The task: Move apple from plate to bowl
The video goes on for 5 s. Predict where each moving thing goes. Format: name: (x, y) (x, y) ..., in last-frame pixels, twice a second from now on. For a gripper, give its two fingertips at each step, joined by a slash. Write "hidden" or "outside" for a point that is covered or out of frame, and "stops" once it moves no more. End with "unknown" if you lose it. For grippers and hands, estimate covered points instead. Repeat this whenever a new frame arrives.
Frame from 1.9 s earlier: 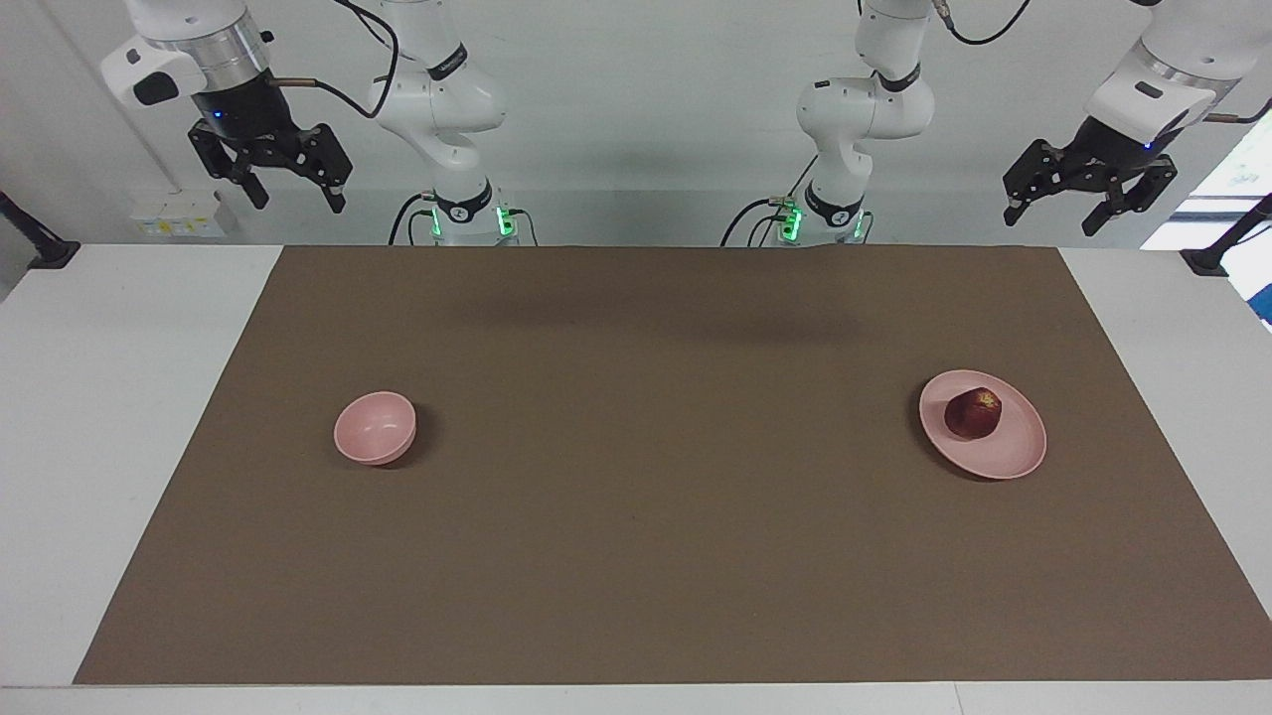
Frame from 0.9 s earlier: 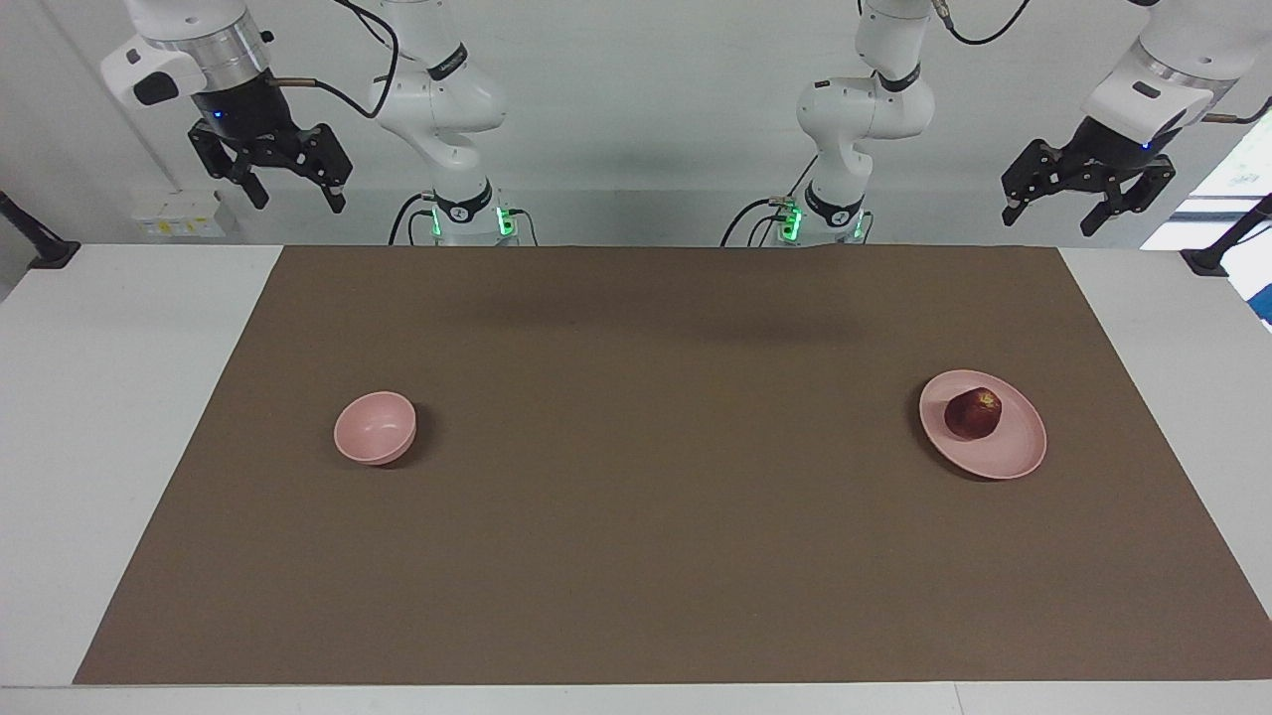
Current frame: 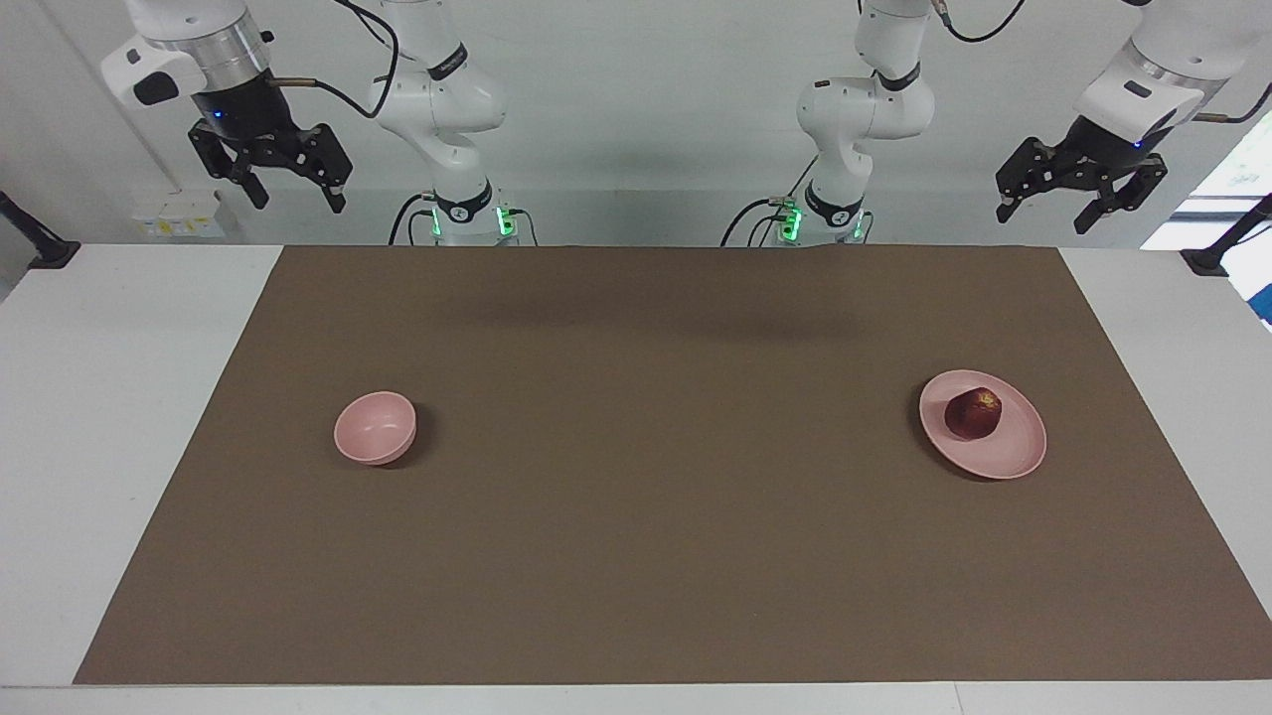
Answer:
dark red apple: (972, 413) (972, 413) (972, 413) (972, 413) (972, 413) (975, 415) (964, 382) (872, 367) (777, 359) (712, 353) (669, 342)
robot's left gripper: (1007, 218)/(1079, 227) (1003, 251)/(1072, 259) (984, 322)/(1046, 327) (966, 373)/(1022, 375) (954, 410)/(1009, 411) (961, 414)/(1002, 414) (959, 379)/(1001, 381) (862, 361)/(900, 367) (763, 352)/(797, 358) (698, 344)/(730, 350) (657, 330)/(687, 340)
robot's right gripper: (265, 203)/(337, 207) (266, 203)/(337, 207) (265, 203)/(337, 207) (264, 203)/(336, 207) (263, 203)/(334, 207) (264, 203)/(335, 207) (281, 206)/(353, 207) (369, 271)/(435, 267) (474, 329)/(527, 334) (543, 337)/(578, 356) (576, 336)/(597, 365)

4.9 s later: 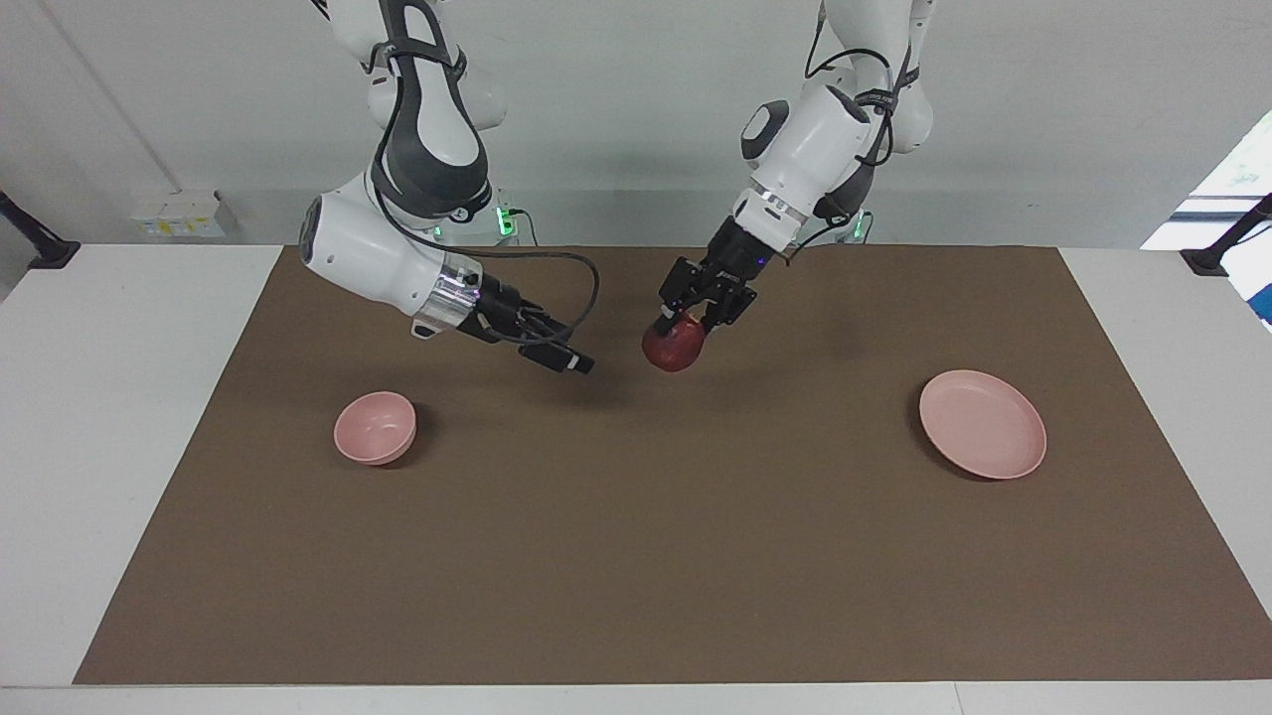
dark red apple: (672, 344) (656, 334) (656, 334) (652, 331) (650, 330) (650, 330) (650, 330) (639, 332) (610, 339) (559, 357) (481, 384)
robot's left gripper: (662, 332)/(693, 341) (644, 323)/(675, 334) (644, 323)/(675, 334) (636, 318)/(667, 331) (635, 318)/(666, 331) (635, 319)/(667, 331) (638, 317)/(677, 333) (639, 319)/(678, 334) (639, 319)/(680, 335) (663, 334)/(707, 344) (742, 349)/(791, 358)
robot's right gripper: (570, 337)/(590, 365) (607, 330)/(630, 358) (616, 326)/(640, 353) (634, 325)/(658, 352) (642, 331)/(661, 354) (642, 332)/(661, 354) (643, 332)/(663, 354) (633, 330)/(655, 350) (597, 345)/(626, 363) (546, 362)/(578, 376) (475, 386)/(516, 393)

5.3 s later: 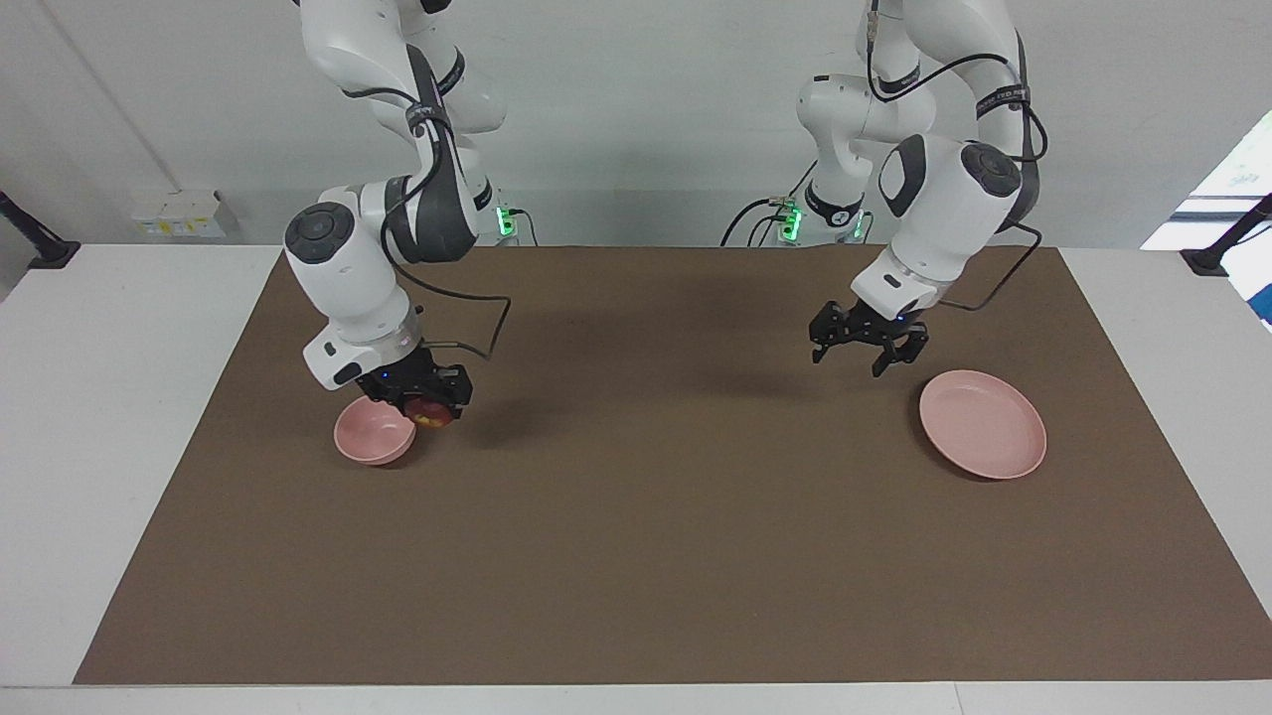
dark red apple: (429, 403) (382, 429) (378, 437) (370, 441) (372, 437) (377, 432) stops
robot's left gripper: (815, 360)/(870, 372) (909, 341)/(974, 350) (970, 258)/(1042, 268) (990, 238)/(1061, 246) (987, 231)/(1058, 239) stops
robot's right gripper: (411, 411)/(458, 413) (355, 445)/(404, 440) (356, 447)/(405, 443) (350, 452)/(398, 449) (353, 446)/(400, 443) (355, 438)/(401, 435) (358, 440)/(405, 436) (351, 440)/(408, 436) (325, 411)/(389, 410) (287, 312)/(358, 314) (253, 235)/(326, 238)

